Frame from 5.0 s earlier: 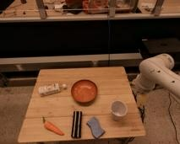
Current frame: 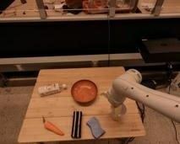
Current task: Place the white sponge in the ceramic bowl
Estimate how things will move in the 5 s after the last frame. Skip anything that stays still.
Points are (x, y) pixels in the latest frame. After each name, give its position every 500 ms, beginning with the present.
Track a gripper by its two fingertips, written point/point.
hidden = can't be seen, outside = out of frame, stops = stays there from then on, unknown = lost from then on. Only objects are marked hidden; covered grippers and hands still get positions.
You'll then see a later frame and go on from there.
robot's right gripper: (113, 114)/(101, 95) (111, 117)/(98, 98) (109, 119)/(96, 102) (108, 120)/(94, 104) (106, 122)/(92, 106) (105, 123)/(90, 108) (104, 125)/(89, 110) (104, 126)/(89, 110) stops

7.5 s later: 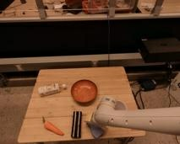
blue-grey sponge: (96, 127) (96, 127) (96, 127) (96, 127) (95, 128) (95, 128) (95, 126) (95, 124) (96, 120) (95, 115) (95, 110)
robot's right gripper: (104, 126)/(85, 120) (104, 124)/(84, 124) (102, 124)/(82, 127) (100, 125)/(82, 128) (98, 126)/(85, 128) (99, 126)/(85, 128) (96, 125)/(87, 126) (92, 121)/(90, 121) (91, 117)/(90, 117) (90, 112)/(89, 112) (90, 107)/(89, 107)

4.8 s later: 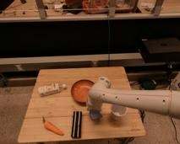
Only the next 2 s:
blue-grey sponge: (95, 112) (94, 106) (94, 102) (92, 99) (91, 95)
robot's right gripper: (90, 109)/(89, 109) (90, 104)/(89, 104) (89, 99)/(88, 99) (88, 96)/(87, 96) (86, 92)/(85, 92)

